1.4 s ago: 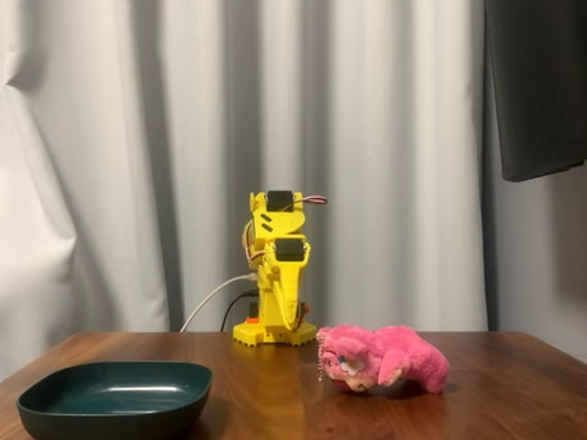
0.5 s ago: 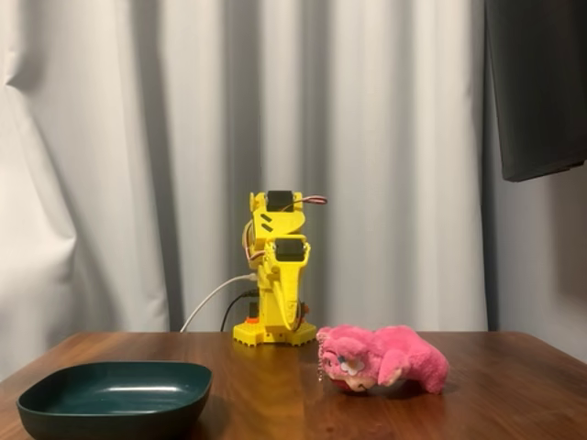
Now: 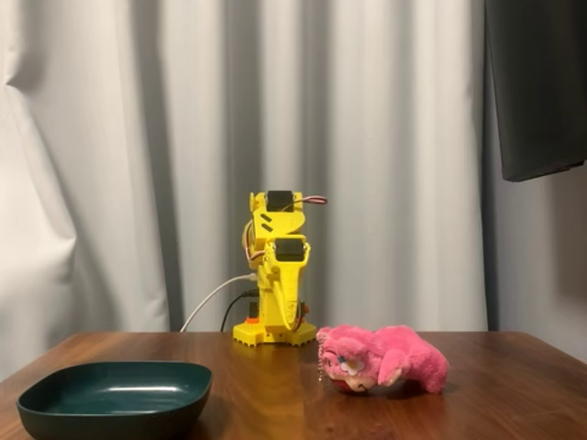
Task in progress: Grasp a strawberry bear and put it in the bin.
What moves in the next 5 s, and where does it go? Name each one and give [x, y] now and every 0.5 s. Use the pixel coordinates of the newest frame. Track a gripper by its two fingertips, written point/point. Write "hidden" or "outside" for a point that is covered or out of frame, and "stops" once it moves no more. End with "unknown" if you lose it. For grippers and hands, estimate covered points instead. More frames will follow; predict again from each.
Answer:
yellow robot gripper: [291, 328]/[288, 327] [292, 328]/[290, 328] [294, 327]/[291, 328] [303, 317]/[297, 322] [317, 299]/[305, 313] [331, 282]/[313, 303] [358, 298]/[336, 316] [371, 323]/[346, 335] [388, 339]/[353, 346] [389, 355]/[357, 359] [378, 375]/[359, 368]

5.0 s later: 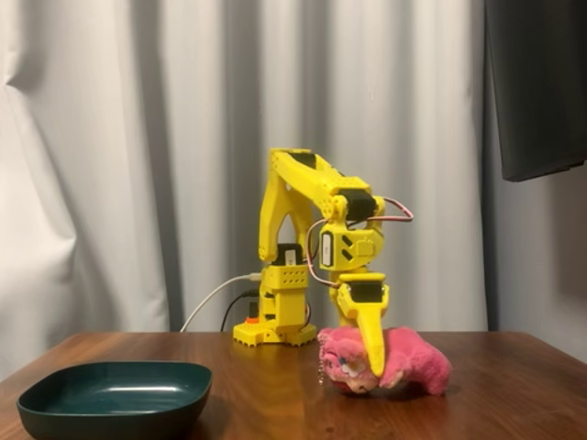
pink plush bear: [385, 361] [305, 309] [224, 258] [153, 229] [126, 278] [123, 292] [102, 368] [124, 382] stops
yellow robot gripper: [378, 375]/[359, 368] [290, 318]/[284, 316] [203, 261]/[209, 264] [126, 228]/[143, 235] [98, 275]/[121, 285] [100, 264]/[125, 283] [98, 239]/[126, 278] [152, 230]/[157, 239] [272, 208]/[269, 208] [273, 278]/[272, 279] [262, 321]/[263, 323]

